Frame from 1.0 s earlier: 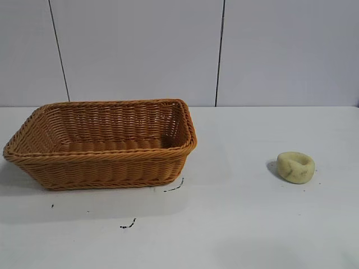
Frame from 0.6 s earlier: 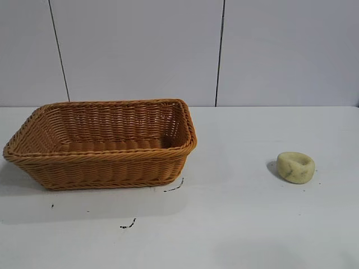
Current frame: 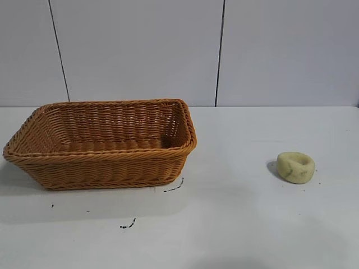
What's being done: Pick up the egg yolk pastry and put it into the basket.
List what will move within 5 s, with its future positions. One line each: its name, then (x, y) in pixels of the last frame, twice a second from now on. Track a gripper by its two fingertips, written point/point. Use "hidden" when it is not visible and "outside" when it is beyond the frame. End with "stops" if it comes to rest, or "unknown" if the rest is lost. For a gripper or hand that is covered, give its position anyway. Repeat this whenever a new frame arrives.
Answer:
pale yellow egg yolk pastry: (296, 167) (296, 167) (296, 167) (296, 167) (296, 167) (297, 165) (300, 78) (270, 43) (167, 51) (117, 122) (116, 146)
robot's right gripper: outside outside (306, 114)/(343, 113) (284, 151)/(316, 149) (278, 165)/(310, 163) (290, 162)/(296, 161) (292, 77)/(297, 77) (259, 38)/(264, 38) (144, 50)/(149, 50) (112, 125)/(116, 123) (97, 114)/(128, 104)

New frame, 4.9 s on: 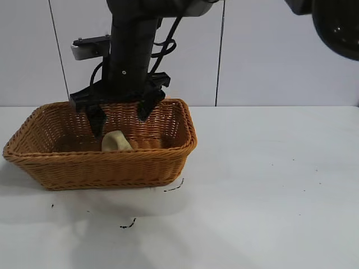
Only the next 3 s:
robot's right gripper: (98, 124)/(127, 114) (158, 60)/(186, 57) (266, 61)/(295, 59) (290, 45)/(322, 44) (346, 5)/outside outside outside

